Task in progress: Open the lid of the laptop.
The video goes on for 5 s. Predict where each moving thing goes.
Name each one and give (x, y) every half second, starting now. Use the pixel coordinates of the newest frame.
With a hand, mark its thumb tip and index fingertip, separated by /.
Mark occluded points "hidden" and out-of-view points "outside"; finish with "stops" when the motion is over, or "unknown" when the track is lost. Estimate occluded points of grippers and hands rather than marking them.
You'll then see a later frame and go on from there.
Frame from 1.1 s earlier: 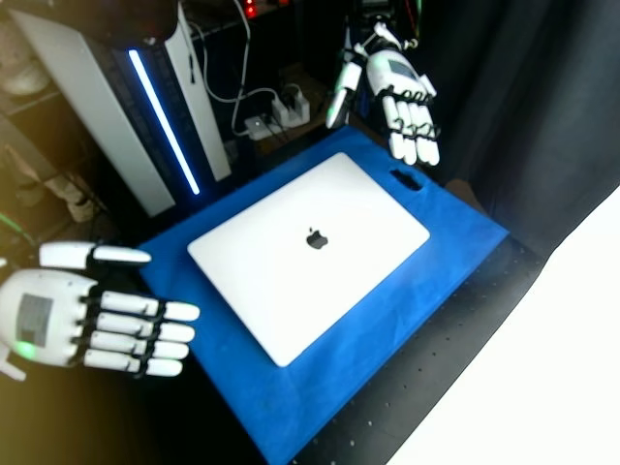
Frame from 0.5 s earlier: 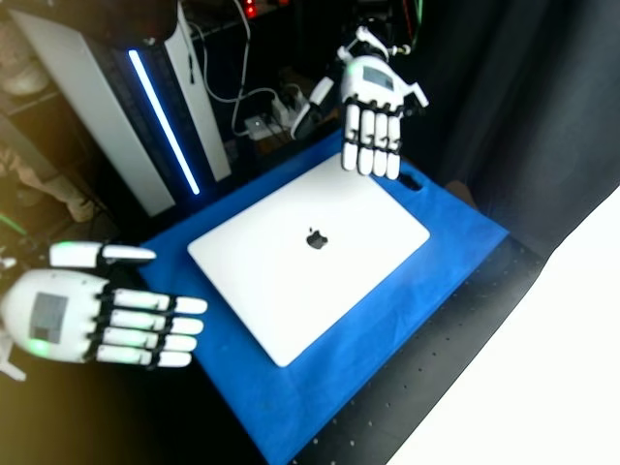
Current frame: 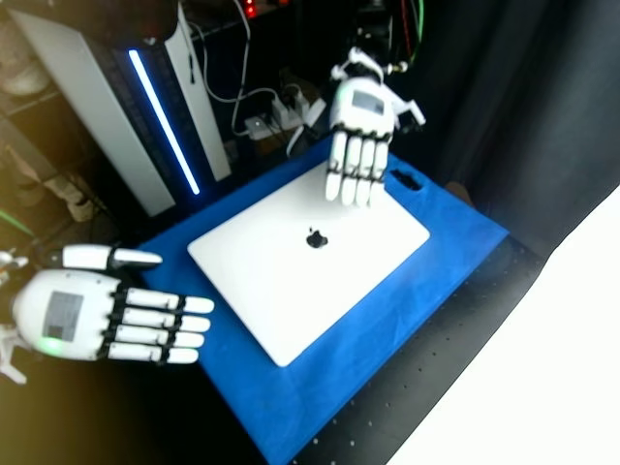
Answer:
silver laptop: (309, 251) (309, 251) (311, 252) (315, 254) (319, 256) (322, 257) (322, 257) (323, 257) (331, 258) (338, 259) (349, 263)
left robot hand: (161, 260)/(213, 306) (160, 263)/(213, 309) (161, 261)/(214, 307) (163, 248)/(218, 297) (166, 236)/(221, 287) (161, 228)/(219, 284) (154, 226)/(212, 284) (167, 222)/(222, 270) (179, 217)/(233, 263) (191, 212)/(244, 256) (195, 210)/(251, 253)
right robot hand: (289, 156)/(330, 200) (289, 175)/(309, 223) (290, 186)/(302, 236) (295, 186)/(316, 235) (299, 185)/(330, 233) (301, 185)/(338, 232) (301, 185)/(339, 231) (301, 186)/(341, 231) (301, 189)/(344, 231) (300, 192)/(346, 232) (312, 193)/(360, 227)

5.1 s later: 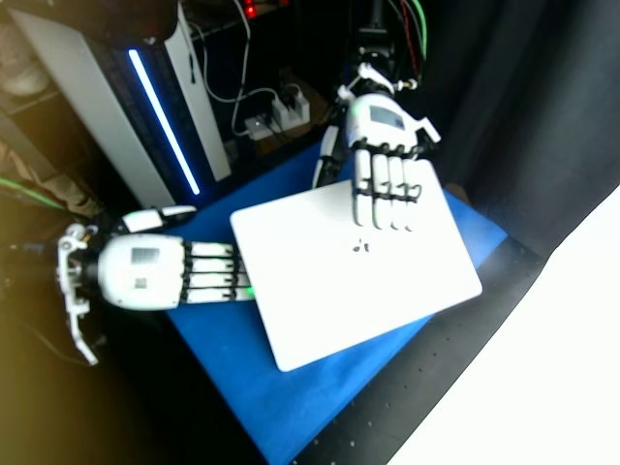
silver laptop: (352, 264) (360, 266) (360, 266) (362, 267) (367, 267) (384, 281) (382, 288) (381, 285) stops
left robot hand: (196, 209)/(253, 252) (197, 208)/(257, 248) (200, 203)/(260, 240) (223, 200)/(289, 231) (232, 203)/(298, 231) (233, 203)/(299, 231) (233, 206)/(300, 232) (234, 205)/(301, 231) (217, 206)/(274, 242) (127, 219)/(138, 297) (55, 229)/(29, 341)
right robot hand: (315, 193)/(362, 226) (321, 191)/(379, 231) (318, 193)/(373, 238) (322, 194)/(385, 242) (334, 199)/(418, 262) (364, 254)/(475, 373) (375, 317)/(526, 450) (387, 294)/(566, 380) (392, 231)/(599, 236) (354, 175)/(494, 180) (324, 131)/(411, 135)

